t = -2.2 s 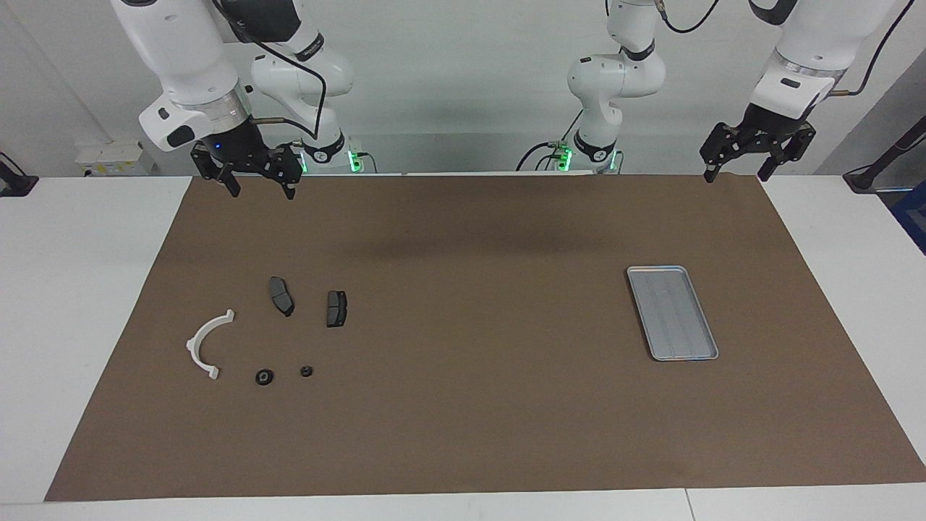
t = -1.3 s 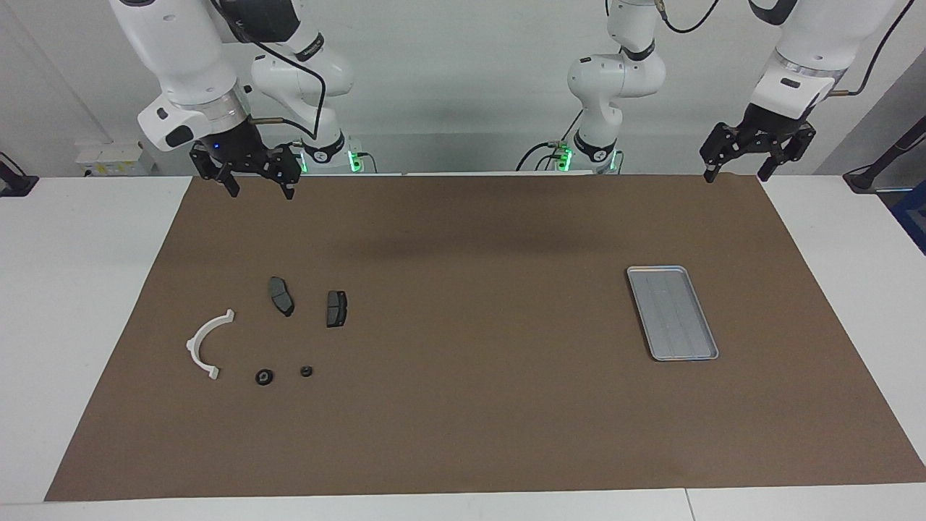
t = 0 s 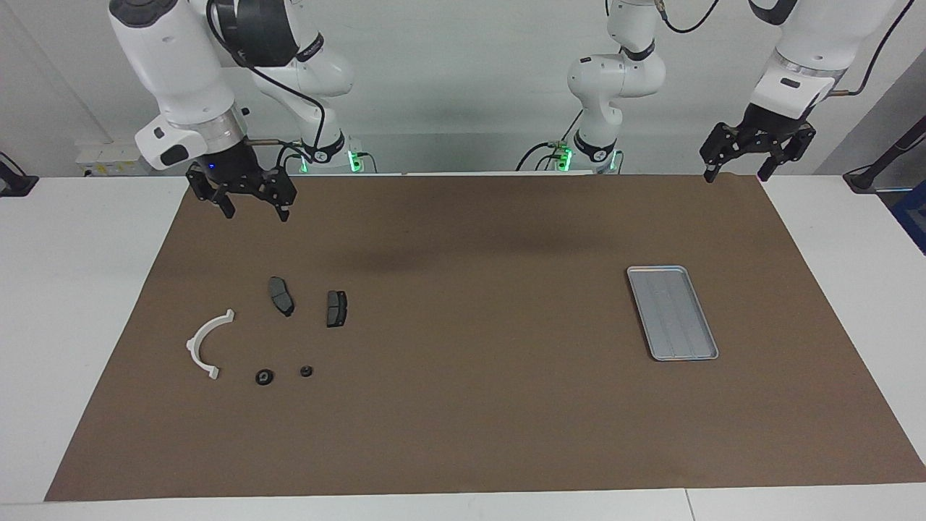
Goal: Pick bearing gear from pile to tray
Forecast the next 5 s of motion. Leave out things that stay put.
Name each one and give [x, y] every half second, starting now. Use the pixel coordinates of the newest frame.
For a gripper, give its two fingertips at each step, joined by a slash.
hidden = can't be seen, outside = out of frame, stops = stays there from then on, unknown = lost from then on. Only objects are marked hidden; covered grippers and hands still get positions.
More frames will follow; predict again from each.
small black bearing gear: [307, 372] [307, 372] [307, 372] [307, 372] [307, 372] [307, 372] [307, 372] [307, 372] [310, 373] [318, 355] [384, 283]
robot's right gripper: [233, 214]/[283, 217] [249, 285]/[296, 289] [273, 331]/[316, 338] [292, 359]/[326, 372] [294, 364]/[328, 378] [288, 366]/[321, 381] [294, 368]/[320, 380] [301, 372]/[310, 376] [304, 370]/[313, 375] [308, 336]/[318, 340] [379, 276]/[389, 280]

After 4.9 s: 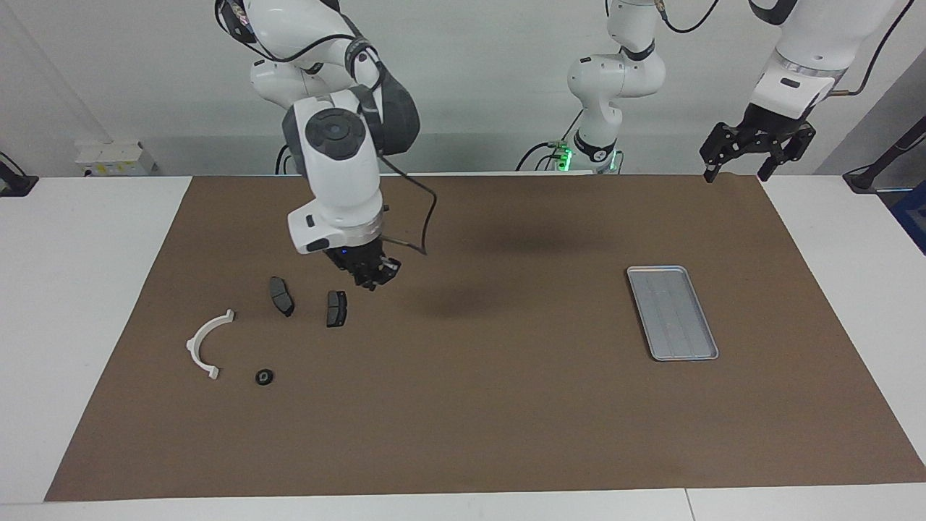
small black bearing gear: [370, 287] [454, 265] [484, 273] [495, 303] stops
robot's left gripper: [712, 179]/[762, 177] [712, 179]/[762, 177] [707, 178]/[757, 177] [700, 177]/[751, 176] [692, 173]/[742, 172] [688, 171]/[736, 170] [686, 184]/[733, 181] [551, 241]/[593, 234] [483, 297]/[521, 288] [478, 311]/[516, 304] [474, 306]/[510, 299]
robot's right gripper: [360, 283]/[371, 287] [448, 259]/[457, 264] [477, 270]/[485, 276] [487, 301]/[495, 306] [490, 306]/[498, 311] [485, 307]/[496, 314] [442, 294]/[473, 318] [329, 302]/[371, 318] [244, 339]/[290, 343] [238, 356]/[282, 359] [240, 370]/[282, 373]

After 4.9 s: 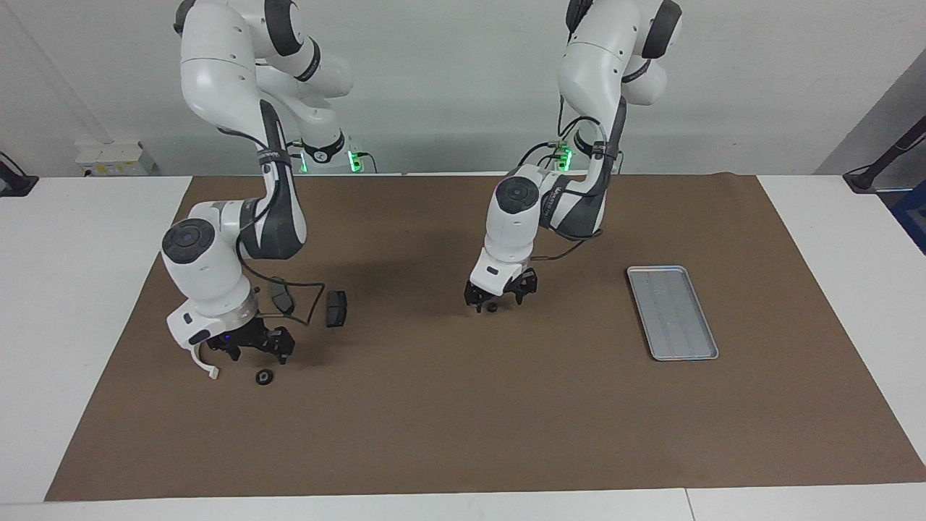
small black bearing gear: [492, 307] [492, 307] [492, 307] [492, 308] [604, 295] [707, 294] [696, 289] [682, 287] [660, 287] stops
large black bearing gear: [265, 378] [265, 378] [265, 378] [265, 378] [266, 372] [266, 333] [330, 284] [376, 269] [457, 276] [473, 294] [477, 302]
robot's left gripper: [477, 308]/[514, 301] [468, 305]/[505, 299] [475, 308]/[500, 303] [488, 309]/[497, 307] [592, 291]/[603, 290] [712, 289]/[722, 290] [688, 287]/[697, 287] [665, 283]/[674, 284] [655, 285]/[664, 286] stops
robot's right gripper: [238, 366]/[281, 370] [242, 372]/[278, 378] [246, 372]/[277, 379] [255, 375]/[270, 379] [258, 373]/[272, 376] [255, 332]/[271, 335] [319, 272]/[336, 277] [416, 255]/[431, 262] [457, 272]/[470, 279] [468, 292]/[480, 299] [471, 300]/[483, 306]

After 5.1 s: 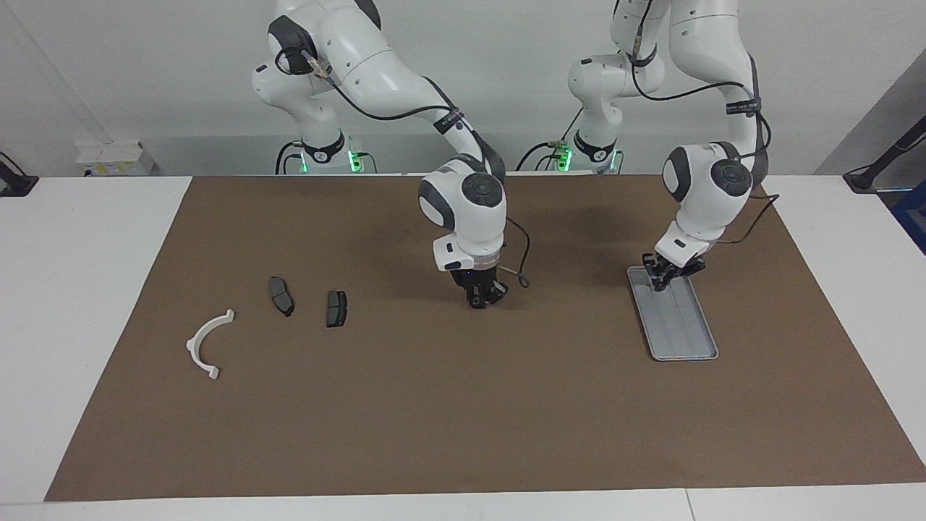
large black bearing gear: [477, 302] [477, 302] [476, 302] [476, 302] [476, 302] [476, 302] [476, 302] [476, 302] [476, 302] [476, 302] [498, 305]
robot's left gripper: [655, 284]/[664, 284] [653, 284]/[662, 284] [645, 283]/[672, 284] [602, 291]/[632, 290] [524, 296]/[555, 291] [471, 291]/[502, 286] [460, 291]/[491, 286] [462, 301]/[492, 296] [462, 306]/[489, 301] [468, 307]/[481, 304] [512, 307]/[527, 304]
robot's right gripper: [471, 300]/[483, 307] [459, 296]/[486, 312] [418, 293]/[452, 316] [339, 291]/[381, 307] [263, 291]/[312, 297] [239, 287]/[292, 285] [223, 234]/[279, 231] [242, 195]/[296, 195] [242, 200]/[295, 200] [238, 206]/[291, 205] [231, 215]/[285, 212]

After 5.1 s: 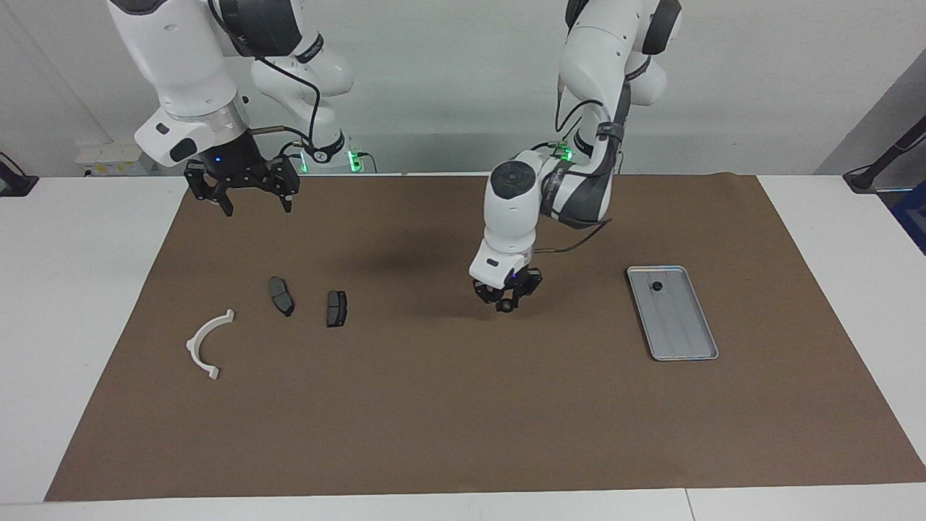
large black bearing gear: [505, 305] [672, 266] [691, 280] [689, 294] [685, 306] [683, 314] [681, 320] [679, 327] stops
robot's left gripper: [539, 298]/[555, 295] [668, 265]/[685, 266] [698, 282]/[714, 283] [686, 296]/[701, 297] [681, 308]/[696, 309] [677, 322]/[691, 322] [676, 326]/[691, 326] [674, 328]/[689, 329] [673, 329]/[687, 329] [670, 329]/[684, 330] [667, 329]/[696, 330]

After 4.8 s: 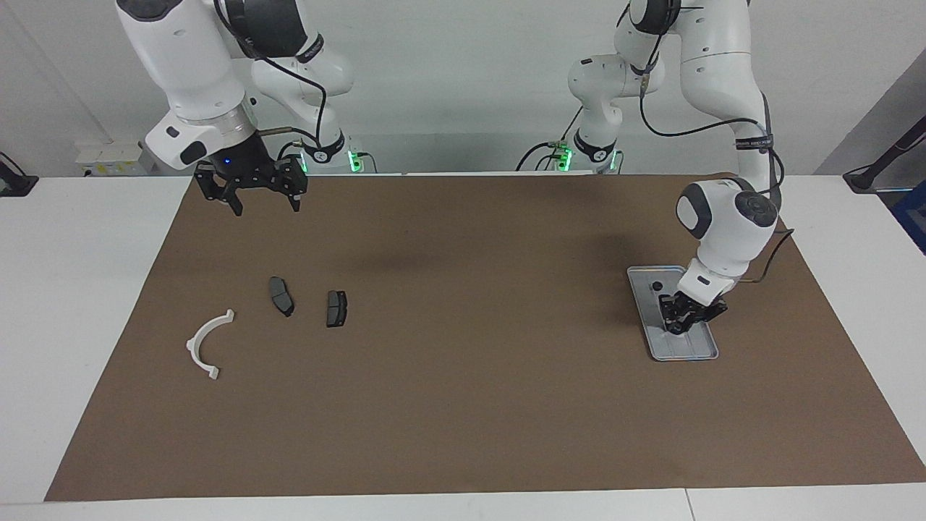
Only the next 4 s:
robot's left gripper: [669, 329]/[686, 330] [679, 327]/[713, 328] [711, 282]/[753, 279] [728, 235]/[770, 227] [722, 206]/[765, 199] [697, 189]/[743, 185] [699, 185]/[745, 182] [706, 185]/[753, 183] [707, 193]/[757, 192]

